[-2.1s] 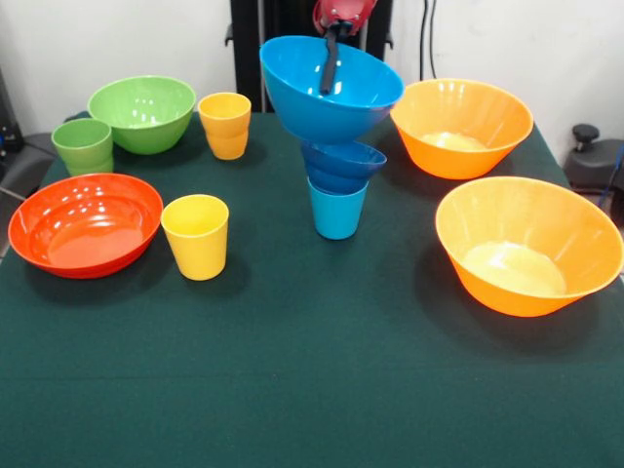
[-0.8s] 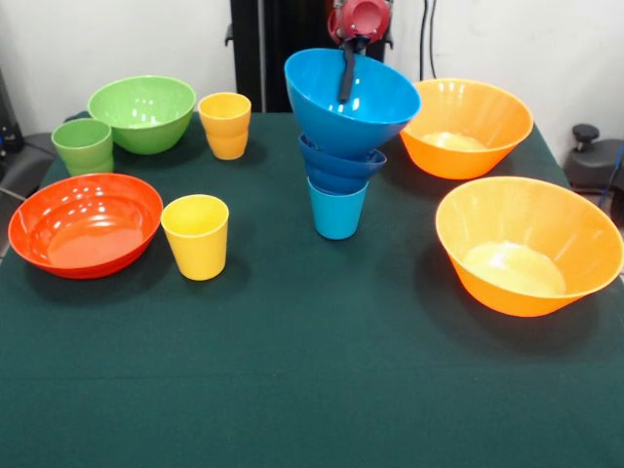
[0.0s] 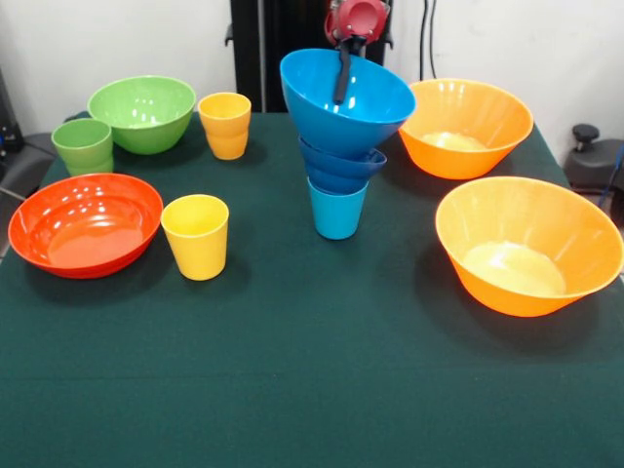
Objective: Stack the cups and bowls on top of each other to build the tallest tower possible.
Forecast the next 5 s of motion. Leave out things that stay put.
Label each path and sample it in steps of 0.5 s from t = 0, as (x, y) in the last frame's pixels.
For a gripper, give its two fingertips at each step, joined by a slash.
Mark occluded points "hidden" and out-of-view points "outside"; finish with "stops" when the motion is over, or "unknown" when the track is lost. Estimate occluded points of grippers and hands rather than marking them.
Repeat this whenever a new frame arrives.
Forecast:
large blue bowl: (346, 102) (343, 100) (337, 100) (337, 102) (338, 102) (340, 102) (346, 102) (361, 104) (358, 104) (340, 101) (333, 99)
robot gripper: (337, 102)/(338, 94) (335, 101)/(336, 93) (330, 102)/(331, 94) (331, 104)/(331, 96) (331, 104)/(332, 96) (333, 104)/(334, 96) (337, 103)/(338, 95) (350, 105)/(351, 97) (346, 105)/(347, 97) (331, 103)/(332, 94) (325, 102)/(326, 93)

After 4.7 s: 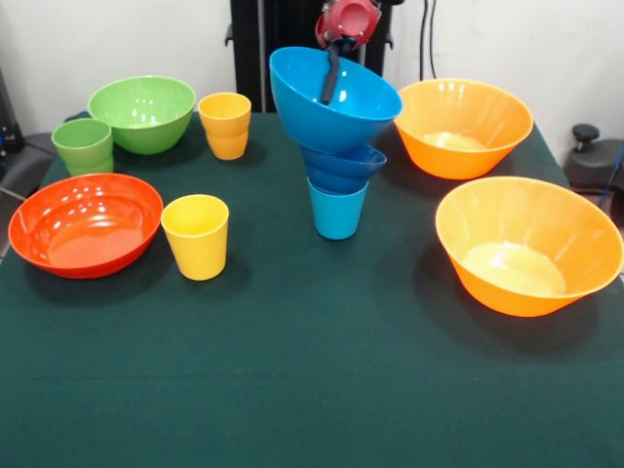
large blue bowl: (333, 99) (335, 98) (344, 98) (352, 98) (352, 100) (352, 100) (351, 103) (349, 104) (345, 105) (341, 105) (339, 105)
robot gripper: (325, 102)/(326, 94) (326, 101)/(327, 92) (334, 99)/(335, 91) (342, 99)/(343, 91) (341, 100)/(342, 91) (341, 101)/(342, 92) (340, 104)/(341, 95) (338, 106)/(339, 97) (333, 108)/(334, 99) (330, 110)/(331, 101) (329, 111)/(330, 102)

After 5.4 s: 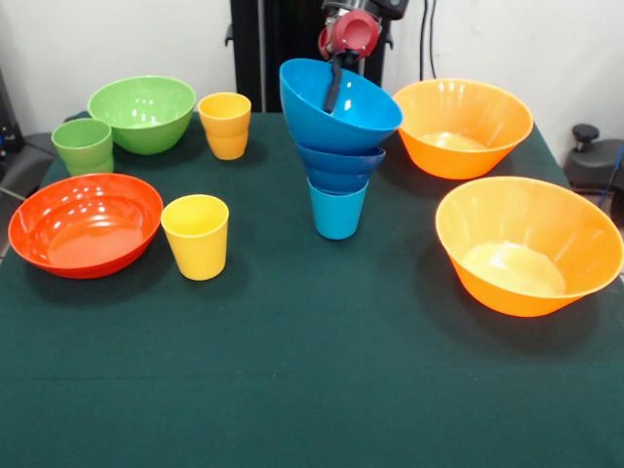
large blue bowl: (338, 105) (338, 105) (338, 105) (335, 106) (302, 110) (284, 110) (283, 110) (280, 110) (279, 111) (278, 113) (276, 116)
small dark blue bowl: (339, 163) (339, 163) (339, 163) (337, 162) (314, 153) (293, 152) (293, 152) (291, 153) (290, 154) (290, 157) (290, 162)
light blue cup: (337, 206) (337, 206) (337, 206) (336, 205) (327, 198) (315, 195) (315, 195) (314, 195) (313, 195) (315, 198) (317, 200)

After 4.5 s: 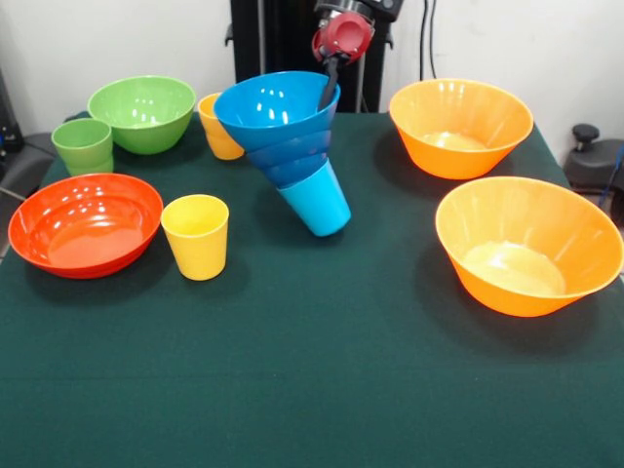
large blue bowl: (278, 113) (276, 117) (295, 158) (296, 168) (295, 173) (292, 172) (279, 160) (261, 149) (268, 152) (262, 152) (261, 153)
small dark blue bowl: (290, 157) (290, 162) (297, 198) (297, 208) (295, 211) (293, 209) (280, 195) (263, 183) stops
light blue cup: (315, 198) (318, 201) (384, 229) (405, 224) (398, 227) (386, 234) (371, 243) (361, 252) stops
robot gripper: (320, 115)/(318, 99) (318, 119)/(316, 103) (313, 136)/(311, 119) (305, 149)/(305, 132) (293, 155)/(294, 138) (277, 153)/(279, 137) (246, 138)/(251, 123) (215, 124)/(224, 110) (221, 124)/(229, 109) (221, 97)/(229, 81) (208, 86)/(217, 69)

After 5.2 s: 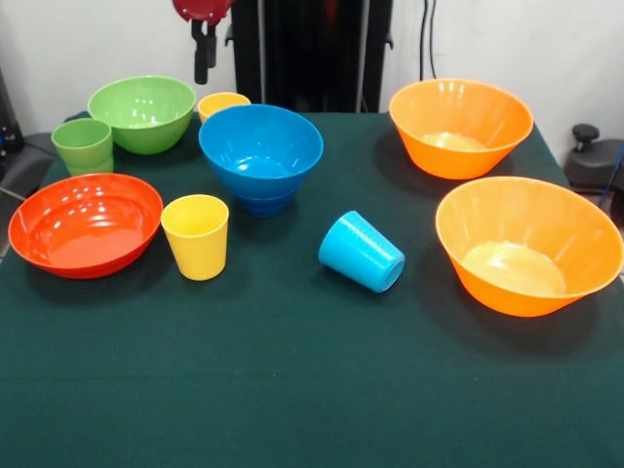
robot gripper: (201, 83)/(211, 66) (191, 87)/(200, 70) (223, 113)/(217, 96) (214, 126)/(207, 109) (192, 126)/(188, 109) (170, 107)/(172, 91) (162, 98)/(167, 82) (168, 105)/(173, 88) (175, 114)/(179, 98) (180, 122)/(184, 106) (179, 127)/(184, 111)

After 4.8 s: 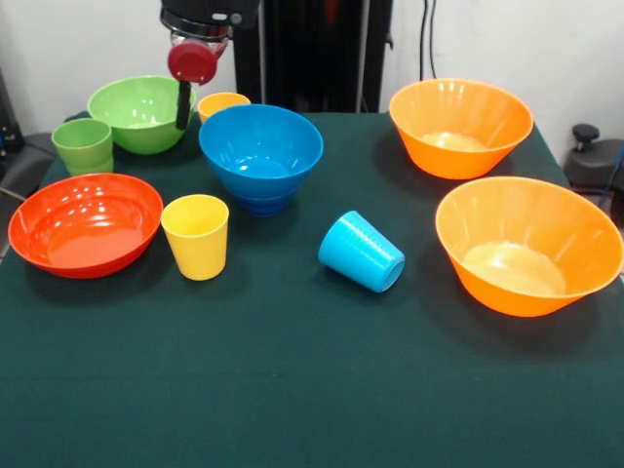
robot gripper: (180, 128)/(185, 111) (176, 127)/(180, 110) (171, 119)/(175, 102) (167, 114)/(172, 97) (163, 120)/(168, 103) (153, 135)/(158, 117) (147, 149)/(152, 130) (133, 161)/(139, 143) (123, 174)/(129, 156) (125, 182)/(129, 164) (125, 184)/(129, 171)

